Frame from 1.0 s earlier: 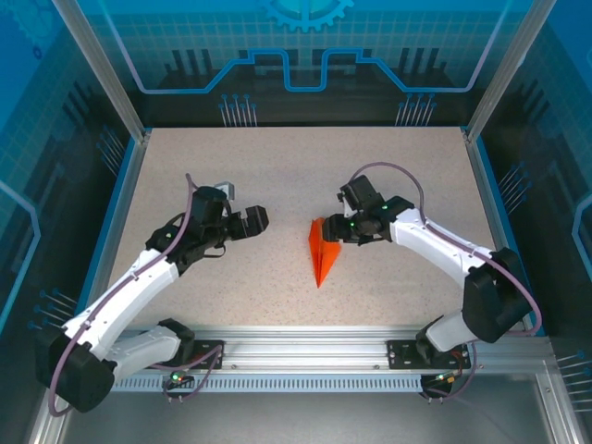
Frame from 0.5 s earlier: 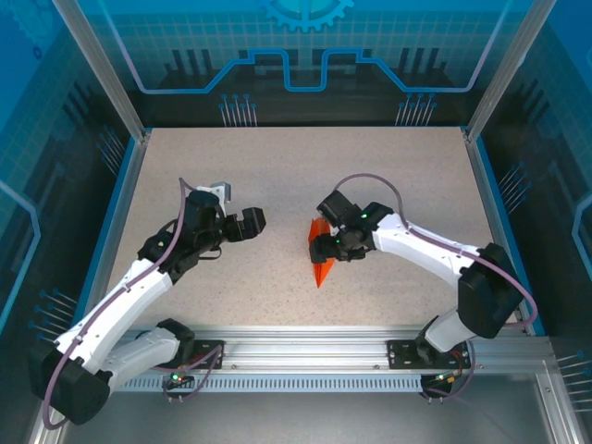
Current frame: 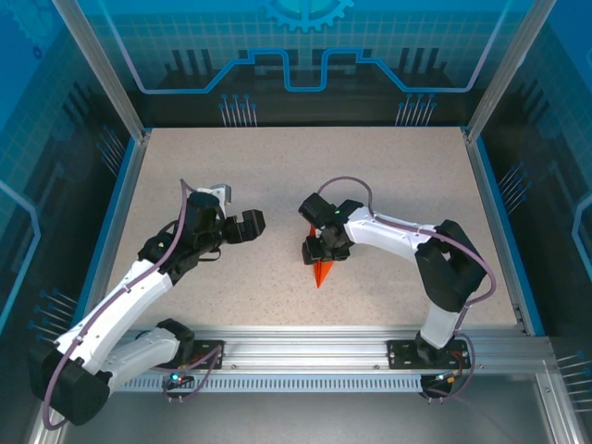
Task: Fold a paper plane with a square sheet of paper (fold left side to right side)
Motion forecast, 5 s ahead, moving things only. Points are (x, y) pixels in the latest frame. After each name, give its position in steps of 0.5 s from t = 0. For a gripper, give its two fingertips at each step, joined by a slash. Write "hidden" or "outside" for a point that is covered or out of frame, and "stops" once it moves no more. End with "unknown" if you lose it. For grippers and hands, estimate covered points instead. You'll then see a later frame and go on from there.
orange paper plane: (323, 249) (322, 249) (321, 250) (323, 231) (324, 212) (326, 192) stops
robot's left gripper: (229, 222)/(259, 218) (230, 224)/(260, 219) (229, 224)/(260, 220) (229, 224)/(260, 220) (229, 220)/(259, 219) (227, 219)/(258, 222) (223, 220)/(255, 222) (220, 219)/(252, 220) (214, 218)/(246, 216) (208, 211)/(241, 208) (195, 212)/(229, 209)
robot's right gripper: (311, 260)/(329, 258) (314, 261)/(324, 260) (316, 264)/(324, 263) (322, 261)/(322, 261) (326, 217)/(326, 217) (326, 208)/(326, 208) (324, 211)/(328, 211) (322, 213)/(330, 213) (325, 207)/(342, 206) (357, 207)/(389, 205) (393, 215)/(427, 220)

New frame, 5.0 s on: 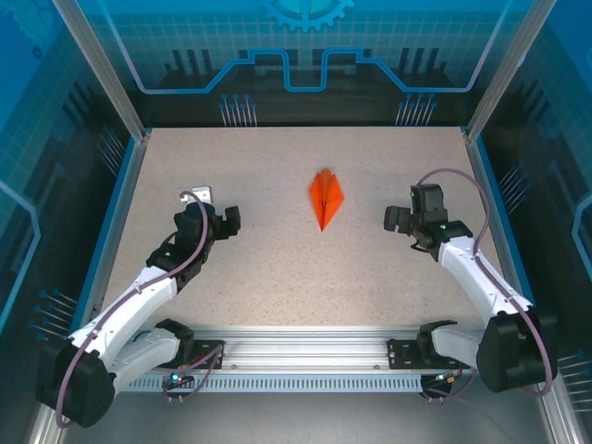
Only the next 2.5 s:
robot's left gripper: (194, 212)/(229, 209) (183, 220)/(217, 216) (186, 219)/(219, 217) (198, 210)/(230, 213) (199, 211)/(230, 214) (193, 205)/(223, 205)
robot's right gripper: (393, 216)/(427, 220) (392, 217)/(424, 218) (382, 210)/(412, 206) stops

